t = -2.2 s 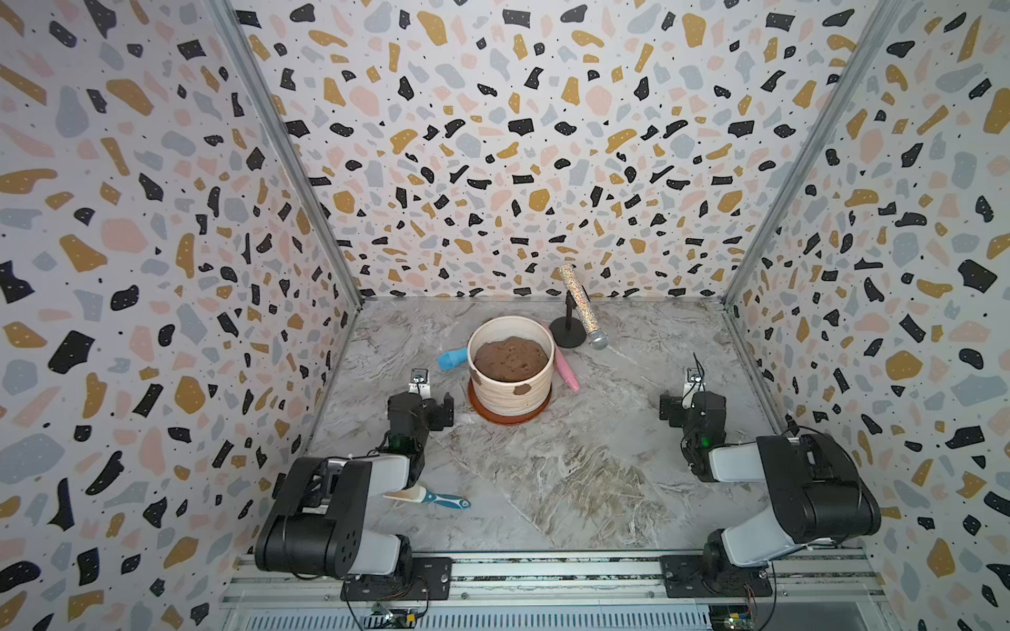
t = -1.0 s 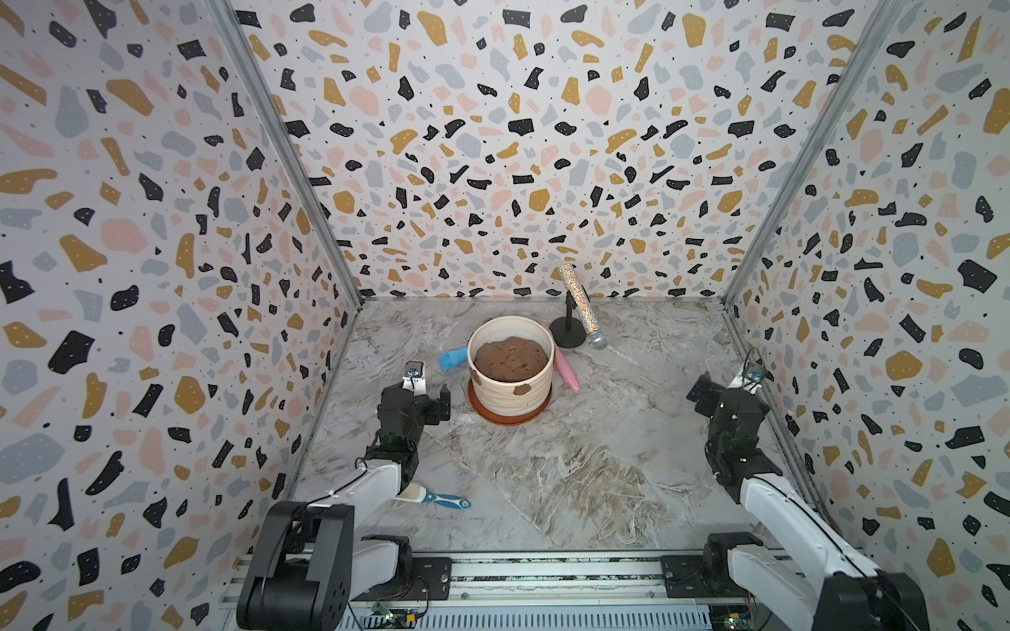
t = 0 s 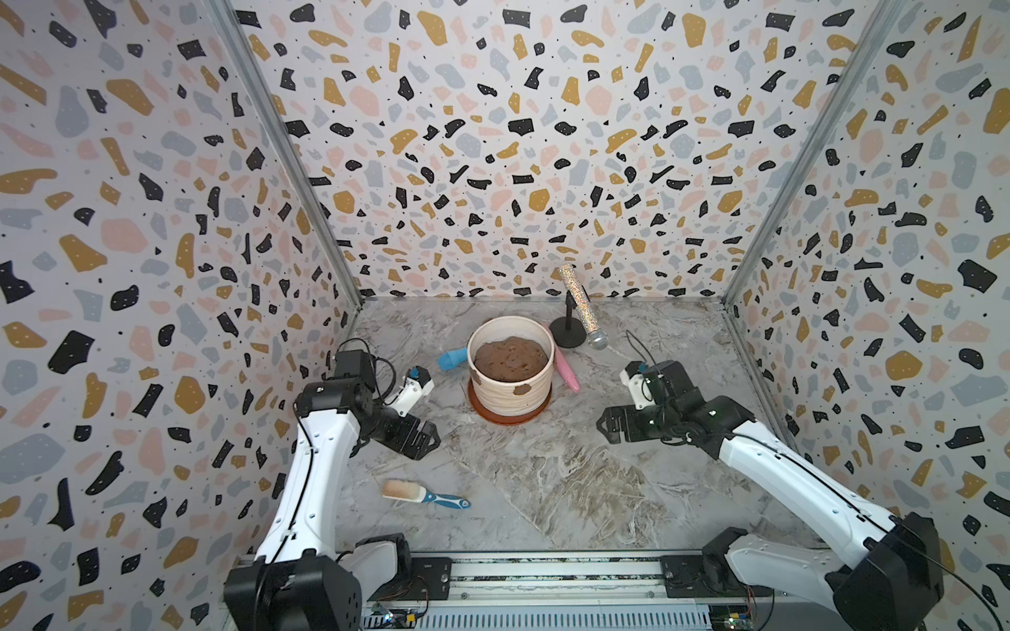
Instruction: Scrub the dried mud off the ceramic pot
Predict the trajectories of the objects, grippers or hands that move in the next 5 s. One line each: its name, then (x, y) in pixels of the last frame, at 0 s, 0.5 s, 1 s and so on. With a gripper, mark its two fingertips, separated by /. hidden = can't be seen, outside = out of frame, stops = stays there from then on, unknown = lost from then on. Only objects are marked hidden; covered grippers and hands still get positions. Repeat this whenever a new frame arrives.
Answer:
scrub brush with blue handle: (425, 495) (425, 495) (425, 495) (425, 495) (436, 496) (452, 486) (459, 477) (455, 492) (455, 488) (466, 456) (480, 416)
left gripper: (432, 451)/(440, 439) (397, 440)/(397, 422) (380, 435)/(376, 412) (379, 439)/(375, 416) (386, 435)/(379, 413) (399, 420)/(389, 401) (407, 410)/(396, 393) (404, 420)/(393, 400) (405, 423)/(395, 404) (418, 413)/(414, 399) (451, 398)/(459, 387)
right gripper: (606, 440)/(598, 421) (523, 507)/(508, 491) (457, 517)/(448, 502) (433, 510)/(431, 496) (445, 507)/(444, 495) (469, 497)/(466, 485) (476, 488)/(474, 475) (471, 499)/(469, 486) (469, 496)/(467, 484) (484, 475)/(485, 462) (494, 449)/(498, 433)

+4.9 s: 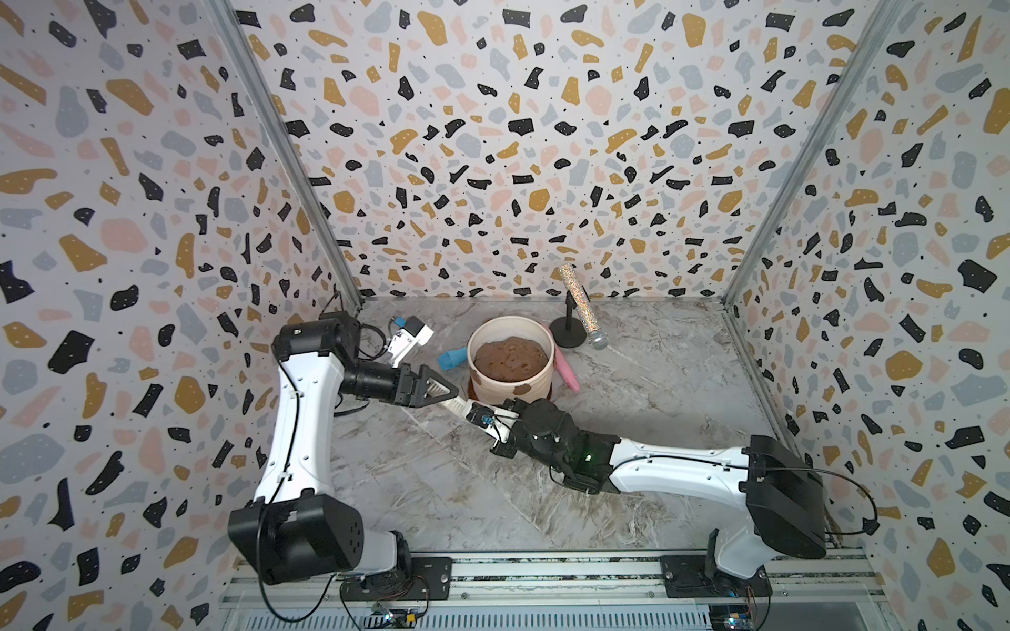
scrub brush with blue handle: (480, 418) (483, 408) (489, 391) (516, 405) (527, 418) (530, 422) (532, 428) (529, 425) (531, 426) (533, 434) (538, 444)
left gripper: (450, 399)/(458, 388) (458, 393)/(466, 383) (467, 388)/(475, 379) (494, 407)/(500, 396) (503, 424)/(510, 411) (509, 432)/(511, 418) (516, 417)/(521, 406) (513, 412)/(519, 402) (514, 413)/(520, 404) (516, 420)/(522, 412) (514, 428)/(519, 420)
right gripper: (494, 450)/(497, 434) (494, 446)/(500, 430) (492, 442)/(508, 416) (541, 443)/(554, 429) (530, 453)/(542, 432) (529, 446)/(540, 431) (550, 452)/(550, 437) (553, 452)/(550, 436) (550, 452)/(550, 435) (540, 449)/(550, 429) (530, 453)/(537, 441)

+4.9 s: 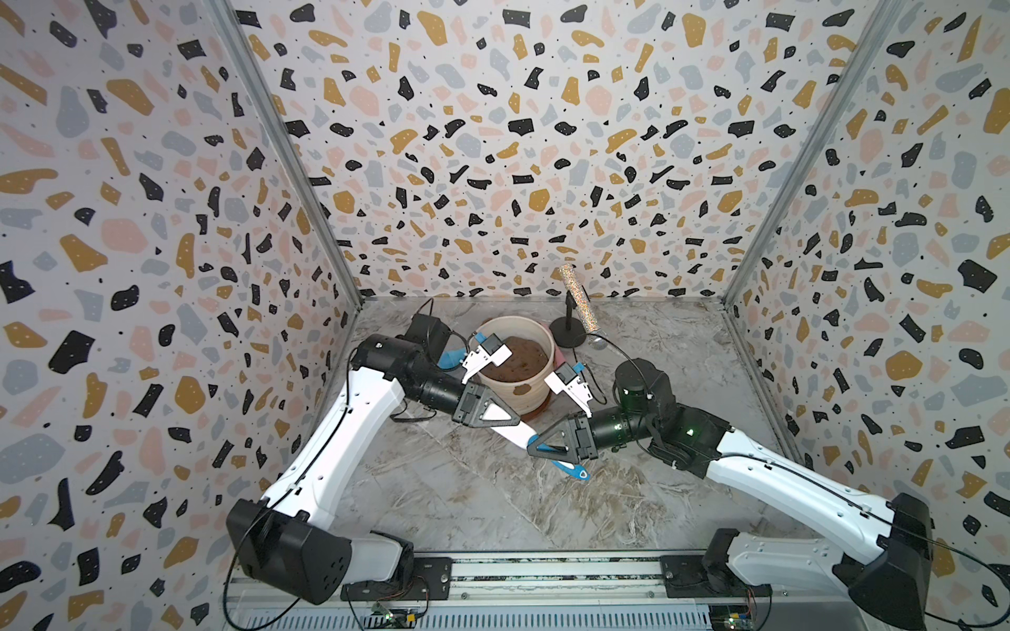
scrub brush with blue handle: (538, 443) (538, 446) (543, 450) (578, 429) (567, 410) (557, 391) (590, 403) (641, 385) (656, 393) (650, 397) (643, 395)
brown mud patch: (522, 388) (522, 388) (522, 388) (522, 388) hidden hidden hidden (579, 404) stops
left gripper: (514, 428)/(519, 420) (513, 429)/(519, 423) (516, 432)/(522, 424) (464, 405)/(469, 391) (457, 409)/(461, 394) (450, 413)/(453, 396) (457, 413)/(462, 396) (488, 409)/(502, 396) (503, 404)/(524, 399) (503, 396)/(521, 393) (509, 394)/(528, 387)
right gripper: (530, 453)/(537, 440) (530, 454)/(537, 443) (535, 457)/(541, 446) (584, 439)/(584, 424) (573, 417)/(574, 404) (562, 396)/(563, 383) (590, 409)/(593, 398) (639, 393)/(646, 382) (650, 398)/(658, 386) (645, 400)/(653, 389) (639, 400)/(646, 389)

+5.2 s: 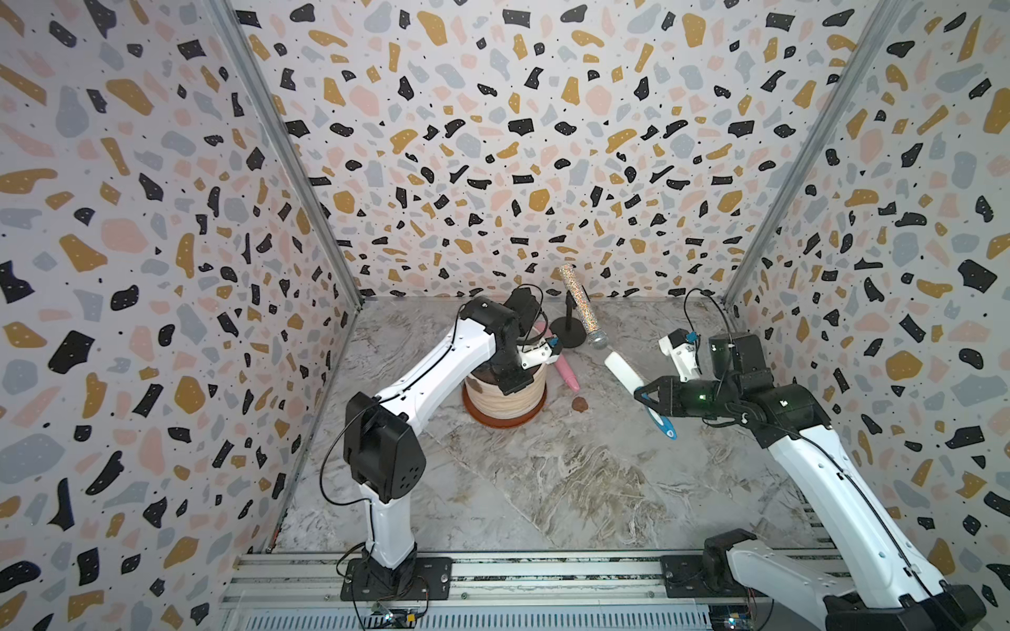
scrub brush with blue handle: (641, 394) (649, 402) (631, 428) (579, 444) (546, 433) (562, 433) (611, 457) (627, 430) (639, 409) (642, 408) (648, 405)
cream ceramic pot with soil: (507, 371) (503, 390) (514, 390) stops
terracotta saucer: (505, 398) (503, 416) (514, 418) stops
brown mud patch: (473, 386) (488, 413) (516, 415) (518, 415) (518, 415) (527, 426) (576, 462) (580, 466) stops
left gripper: (511, 394)/(532, 385) (533, 405)/(551, 391) (550, 392)/(564, 380) (518, 391)/(530, 379) (480, 399)/(491, 385) (478, 398)/(489, 383) (483, 402)/(496, 388) (489, 410)/(505, 402) (496, 417)/(514, 414) (504, 421)/(522, 417) (513, 425)/(531, 420)
right gripper: (636, 399)/(644, 388) (644, 409)/(652, 398) (631, 439)/(639, 427) (581, 452)/(585, 440) (548, 439)/(552, 427) (563, 439)/(567, 427) (608, 464)/(614, 451) (622, 437)/(630, 425) (634, 415)/(642, 404) (638, 413)/(645, 402) (643, 411)/(651, 400)

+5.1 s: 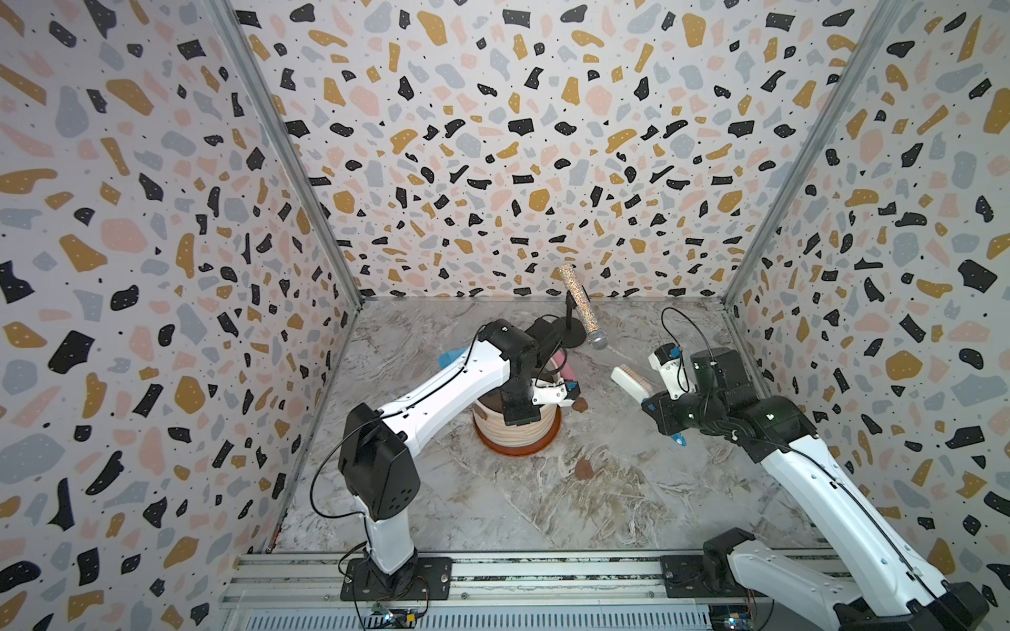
scrub brush with blue handle: (649, 404) (649, 405) (644, 409) (642, 408) (631, 423) (608, 453) (559, 429) (552, 433) (577, 443) (622, 420) (644, 404)
cream ceramic pot with soil: (516, 396) (518, 409) (520, 422) (519, 418) (512, 405) (505, 391) stops
terracotta saucer: (516, 423) (520, 436) (522, 443) (520, 436) (513, 423) (503, 412) stops
brown mud patch: (480, 412) (482, 424) (484, 440) (497, 444) (509, 432) (514, 418) (514, 419) (510, 443) (507, 459) stops
left gripper: (514, 426)/(533, 421) (519, 437)/(541, 432) (520, 456)/(542, 451) (541, 451)/(561, 441) (550, 422)/(568, 412) (540, 388)/(557, 385) (473, 379)/(478, 361) (446, 378)/(446, 355) (455, 396)/(464, 378) (480, 419)/(498, 411) (501, 425)/(522, 419)
right gripper: (644, 410)/(652, 399) (643, 411)/(651, 400) (639, 414)/(646, 403) (637, 413)/(645, 402) (629, 429)/(637, 417) (608, 461)/(612, 448) (559, 436)/(565, 424) (551, 439)/(556, 427) (577, 450)/(582, 437) (619, 427)/(626, 415) (639, 410)/(647, 399)

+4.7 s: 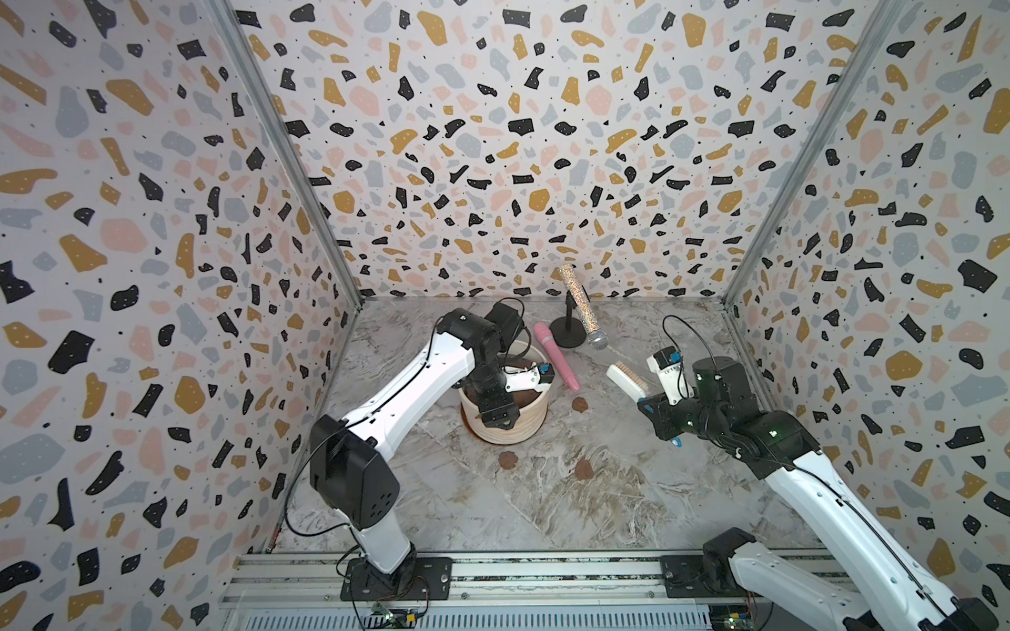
scrub brush with blue handle: (644, 404) (644, 404) (644, 404) (639, 421) (615, 449) (563, 439) (568, 428) (591, 444) (608, 439) (612, 432) (613, 427)
brown mud patch: hidden (488, 416) (494, 416) (519, 413) (530, 411) (532, 410) (532, 414) (550, 440) stops
left gripper: (492, 428)/(513, 423) (507, 423)/(529, 416) (522, 421)/(543, 410) (548, 404)/(563, 390) (542, 388)/(558, 383) (475, 368)/(477, 349) (459, 368)/(458, 345) (460, 373)/(459, 349) (476, 412)/(491, 396) (484, 428)/(503, 420) (492, 427)/(513, 422)
right gripper: (639, 410)/(647, 399) (639, 410)/(647, 399) (639, 410)/(647, 399) (636, 429)/(644, 418) (615, 457)/(620, 444) (563, 446)/(567, 433) (567, 434)/(573, 423) (589, 451)/(595, 439) (607, 447)/(614, 434) (612, 440)/(618, 428) (613, 435)/(620, 424)

